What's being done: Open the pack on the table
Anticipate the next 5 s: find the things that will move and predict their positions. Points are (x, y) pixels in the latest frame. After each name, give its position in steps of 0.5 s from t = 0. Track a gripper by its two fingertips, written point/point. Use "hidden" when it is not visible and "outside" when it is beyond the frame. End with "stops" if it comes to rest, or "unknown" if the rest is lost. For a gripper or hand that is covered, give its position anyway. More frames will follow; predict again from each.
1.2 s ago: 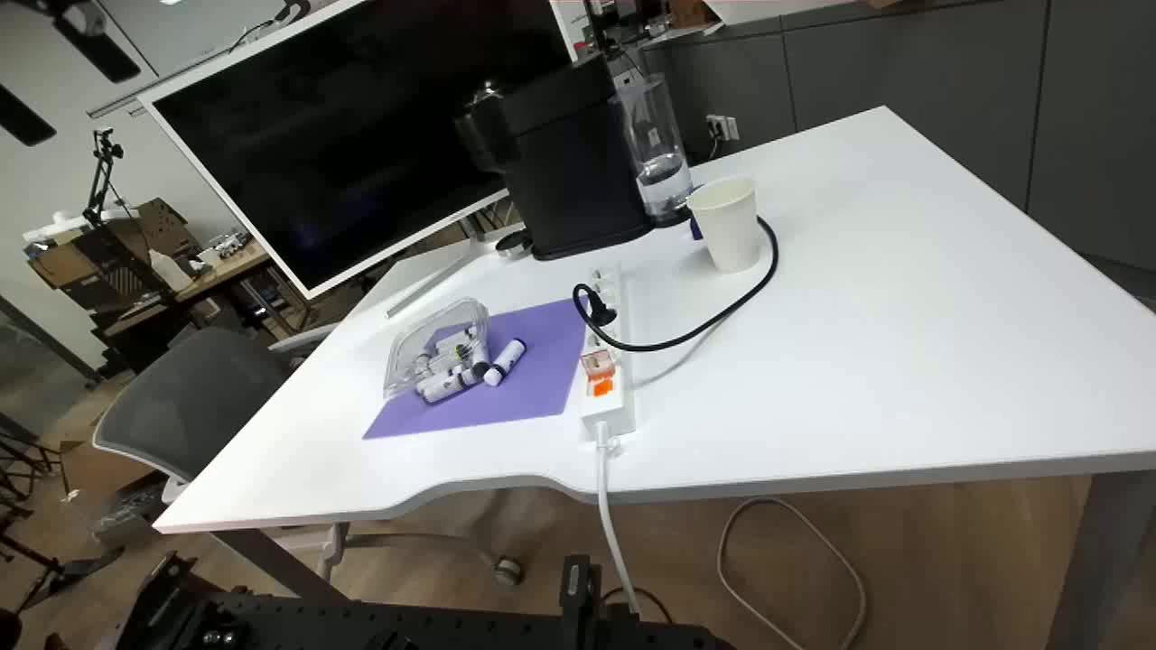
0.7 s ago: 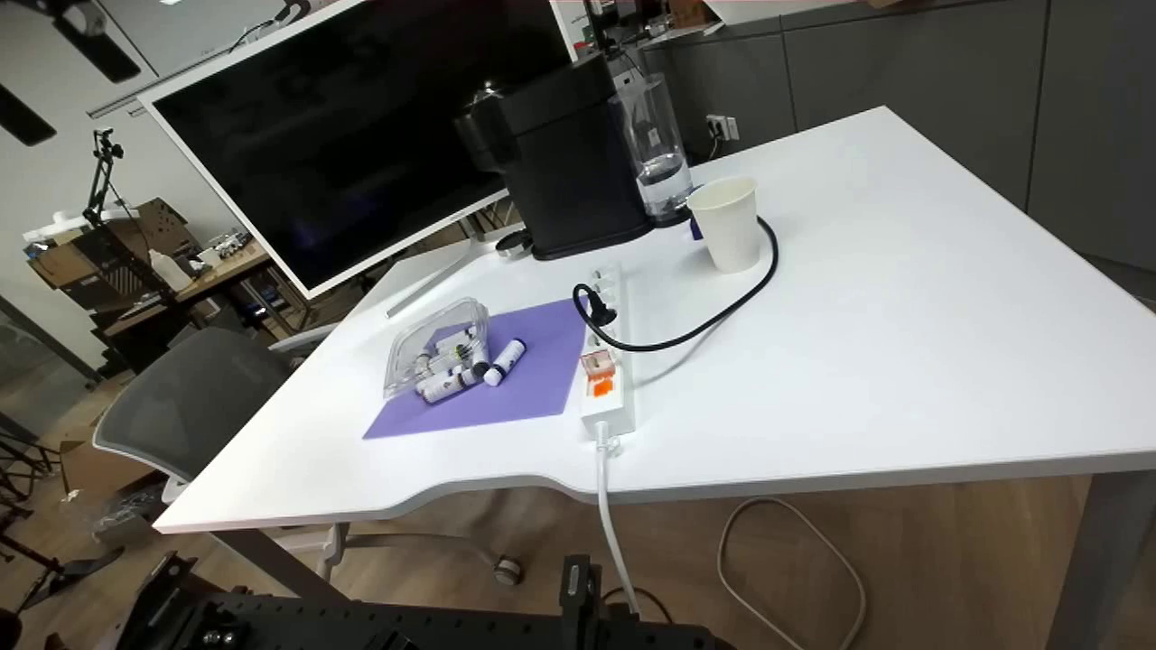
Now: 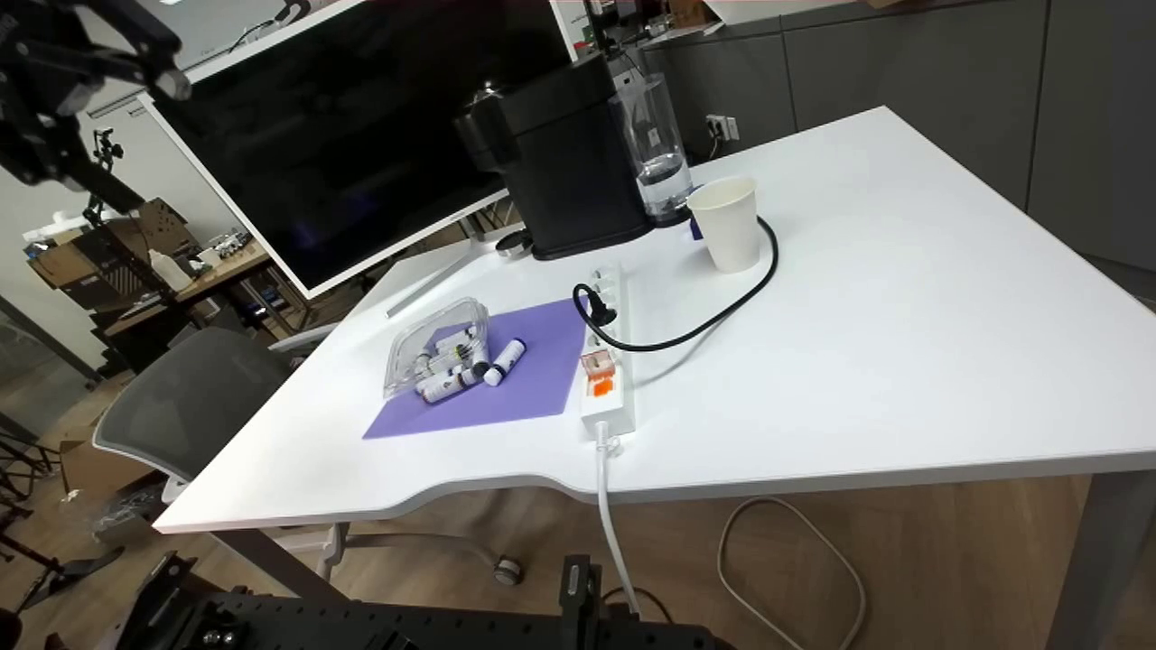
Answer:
gripper: (209, 139)/(139, 207) (330, 219)/(266, 275) (371, 306)/(310, 350) (377, 333)/(316, 375) (392, 339)/(336, 383) (395, 330)/(347, 380) (394, 341)/(350, 394) (406, 343)/(367, 396) (412, 352)/(373, 404) (416, 341)/(379, 393) (424, 344)/(387, 395)

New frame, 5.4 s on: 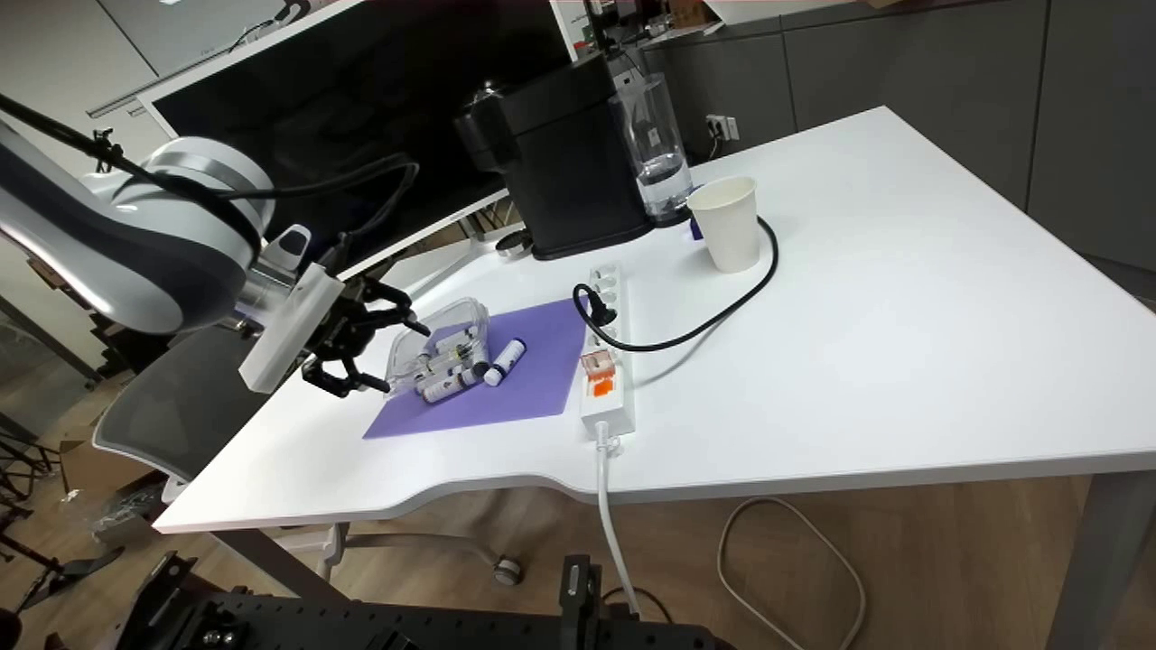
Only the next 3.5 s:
clear plastic clamshell pack: (437, 348) (435, 344) (438, 337) (453, 333) (475, 330) (486, 329) stops
gripper: (426, 335)/(389, 386) (429, 319)/(395, 370) (452, 279)/(422, 331) (483, 229)/(458, 284) (521, 187)/(495, 247) (550, 219)/(510, 266) (539, 268)/(488, 296) (505, 234)/(449, 262)

